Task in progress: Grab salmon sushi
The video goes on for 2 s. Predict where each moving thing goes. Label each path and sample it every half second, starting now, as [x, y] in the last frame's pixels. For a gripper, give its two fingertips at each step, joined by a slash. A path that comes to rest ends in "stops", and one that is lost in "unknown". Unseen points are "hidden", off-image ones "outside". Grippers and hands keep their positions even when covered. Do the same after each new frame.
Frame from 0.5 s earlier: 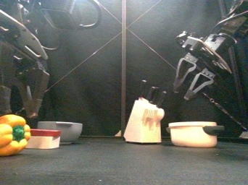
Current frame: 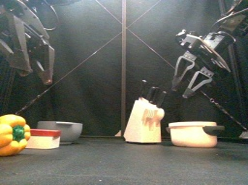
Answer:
left gripper: [24, 75]/[48, 84] [33, 97]/[51, 101] [32, 116]/[47, 116] [24, 131]/[41, 128] [20, 140]/[38, 136]

